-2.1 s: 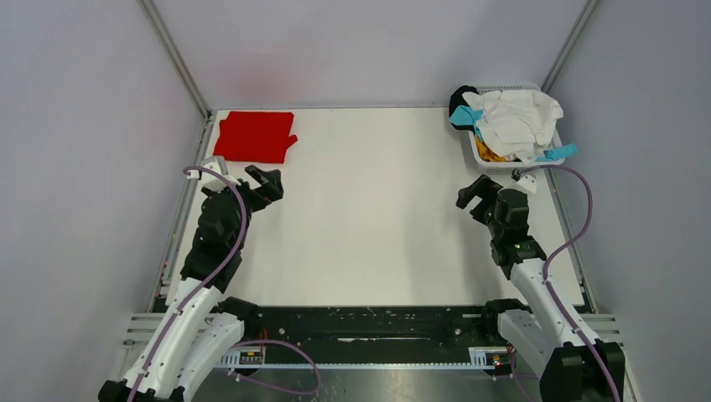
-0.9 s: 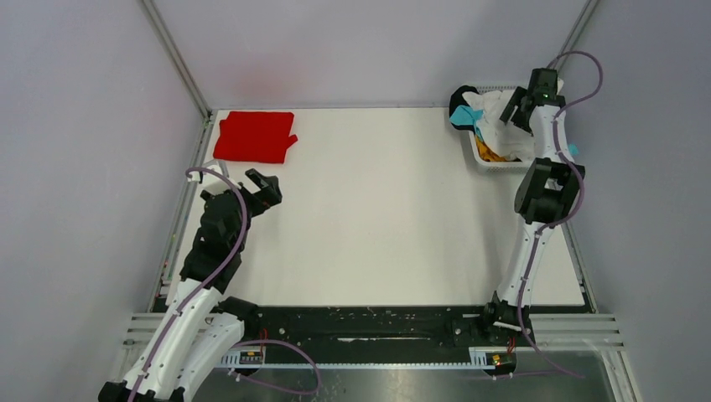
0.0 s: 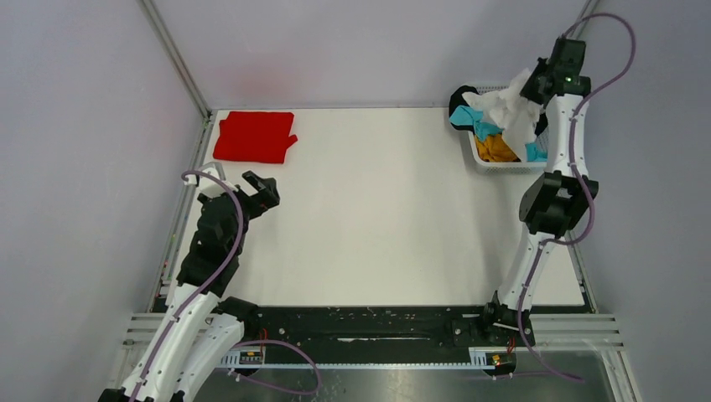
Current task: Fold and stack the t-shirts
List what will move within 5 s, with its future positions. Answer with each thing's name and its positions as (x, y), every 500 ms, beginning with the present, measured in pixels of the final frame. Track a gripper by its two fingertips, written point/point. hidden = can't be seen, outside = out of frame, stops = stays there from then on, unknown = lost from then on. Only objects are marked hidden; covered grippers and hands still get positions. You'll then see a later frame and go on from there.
white t-shirt: (511, 111) (489, 72) (379, 134) (340, 215) (367, 232) (367, 232) (367, 232) (367, 232) (366, 232) (366, 233) (363, 227)
robot's left gripper: (242, 192)/(272, 179) (242, 193)/(272, 179) (247, 194)/(276, 182) (248, 199)/(274, 183) (273, 232)/(298, 216) (284, 225)/(297, 214) (289, 220)/(289, 220) (288, 219)/(288, 219) (289, 210)/(289, 209) (288, 211)/(289, 211) (286, 205)/(286, 205)
robot's right gripper: (525, 93)/(525, 93) (498, 16)/(498, 16) (371, 58)/(371, 58) (401, 169)/(402, 169) (447, 198)/(476, 211) (422, 219)/(453, 222) (422, 221)/(452, 223) (410, 228)/(439, 224) (388, 195)/(416, 186) (404, 196)/(423, 187) (423, 185)/(423, 185)

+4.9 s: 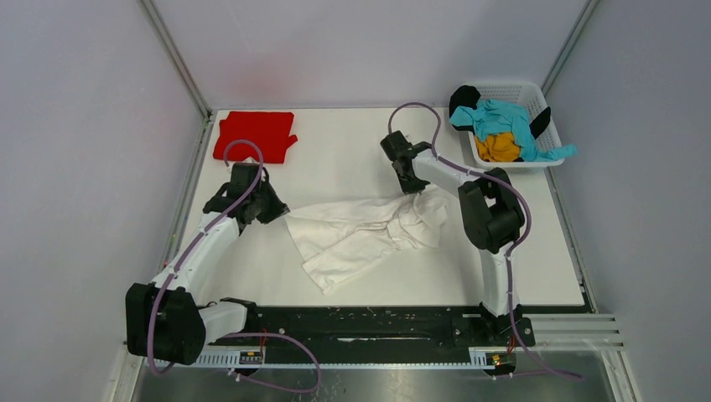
white t-shirt: (366, 233) (356, 208) (396, 198) (413, 230) (391, 229) (379, 221) (379, 221) (379, 221) (379, 219) (367, 205) (396, 189)
robot's left gripper: (287, 210)/(287, 209) (271, 174)/(272, 174) (180, 163)/(180, 162) (141, 191)/(141, 191) (241, 165)/(241, 165) (260, 184)/(261, 184) (263, 197)/(263, 197) (264, 200)/(264, 199) (264, 199)/(264, 198) (248, 169)/(249, 169) (183, 148)/(183, 148)
robot's right gripper: (419, 190)/(419, 190) (456, 148)/(456, 148) (556, 150)/(556, 150) (627, 173)/(627, 173) (505, 140)/(505, 140) (442, 146)/(473, 145) (395, 260)/(423, 248) (388, 289)/(406, 280) (403, 277)/(403, 277) (459, 182)/(459, 182) (581, 140)/(581, 140)

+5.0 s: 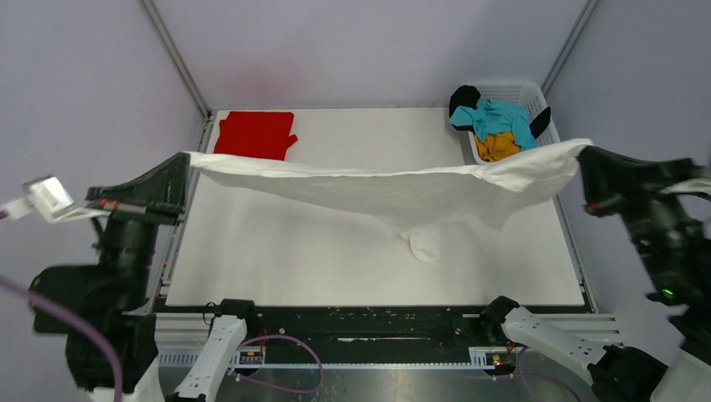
white t-shirt: (400, 189) (437, 256) (370, 261) (374, 251) (375, 243) (375, 242) (375, 246) stops
robot's left gripper: (185, 147)/(185, 147) (133, 167)/(133, 167) (242, 152)/(243, 152) (271, 161)/(271, 160) (255, 159)/(278, 142) (280, 185)/(303, 167) (280, 205)/(302, 187) (272, 219)/(296, 200) (272, 210)/(296, 191) stops
robot's right gripper: (577, 140)/(577, 140) (657, 140)/(657, 140) (485, 122)/(485, 122) (432, 148)/(432, 148) (410, 128)/(439, 126) (384, 159)/(409, 166) (406, 188)/(428, 202) (408, 191)/(431, 204) (391, 169)/(410, 186) (368, 145)/(386, 163) (350, 149)/(375, 157)

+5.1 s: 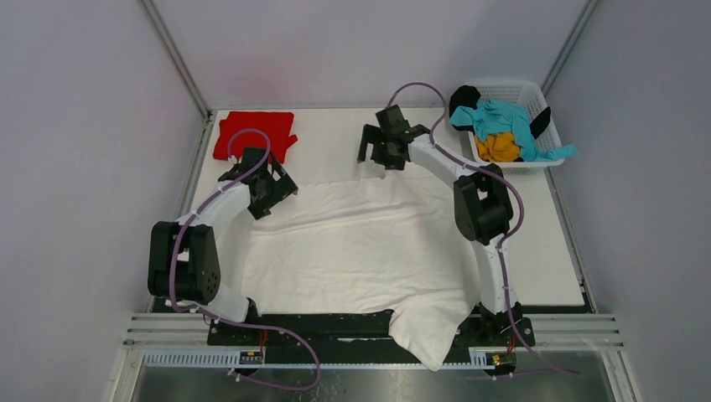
white t-shirt: (375, 250) (375, 244) (377, 220) (375, 215) (375, 215) (375, 215) (375, 215) (375, 215) (375, 215) (375, 216) (375, 223)
robot's left gripper: (270, 211)/(295, 193) (285, 203)/(307, 185) (294, 173)/(314, 155) (289, 169)/(312, 151) (261, 261)/(287, 240) (258, 280)/(270, 264) (262, 278)/(267, 271) (269, 265)/(269, 265) (267, 262)/(267, 262) (266, 264)/(266, 263) (265, 276)/(266, 276)
robot's right gripper: (360, 160)/(386, 167) (400, 188)/(426, 198) (405, 161)/(427, 175) (411, 160)/(437, 170) (426, 214)/(454, 222) (426, 210)/(454, 218) (428, 213)/(456, 221) (432, 216)/(461, 224) (416, 298)/(438, 290) (427, 323)/(432, 320) (433, 336)/(433, 336)

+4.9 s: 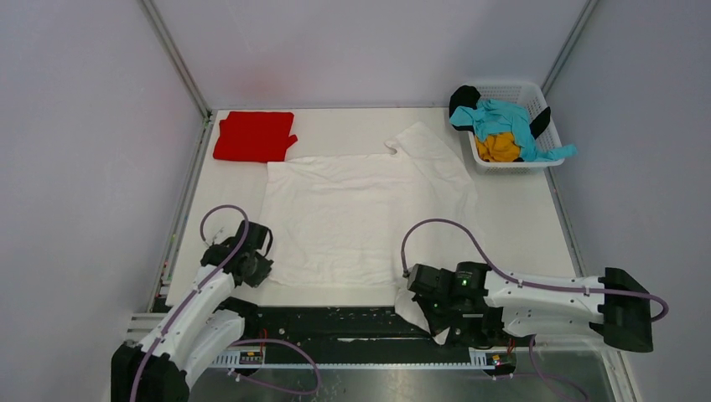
white t-shirt: (375, 223) (375, 222) (375, 213) (375, 205) (375, 203) (375, 213) (373, 231) (372, 245) stops
robot's left gripper: (265, 275)/(265, 274) (267, 267)/(267, 267) (268, 239)/(269, 239) (267, 221)/(267, 220) (258, 226)/(275, 207) (276, 219)/(297, 197) (278, 245)/(300, 223) (272, 271)/(295, 247) (254, 207)/(276, 186) (259, 191)/(274, 181) (268, 188)/(272, 185)
robot's right gripper: (433, 334)/(433, 334) (431, 297)/(431, 297) (439, 241)/(439, 241) (442, 208)/(442, 208) (425, 181)/(444, 176) (401, 215)/(429, 215) (406, 242)/(433, 246) (417, 264)/(445, 269) (413, 227)/(441, 231) stops

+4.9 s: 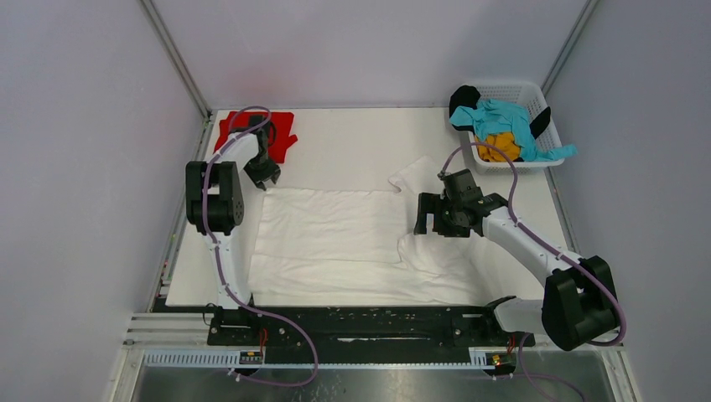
white t-shirt: (370, 245) (370, 245) (370, 244) (370, 244) (370, 244) (370, 244) (371, 244) (371, 248) (369, 258) stops
robot's left gripper: (265, 189)/(273, 184) (272, 189)/(272, 189) (270, 187)/(270, 186) (273, 190)/(273, 190) (273, 192)/(274, 192) (273, 190)/(273, 190) (273, 191)/(273, 191) (273, 203)/(274, 203) (261, 223)/(261, 222) (254, 216)/(255, 215) (252, 233)/(253, 232)
robot's right gripper: (415, 231)/(444, 233) (421, 212)/(451, 215) (401, 150)/(429, 154) (399, 151)/(423, 157) (407, 162)/(420, 164) (421, 167)/(421, 167) (422, 160)/(422, 160) (431, 196)/(431, 196) (451, 228)/(451, 228) (463, 218)/(463, 218) (465, 243)/(465, 243)

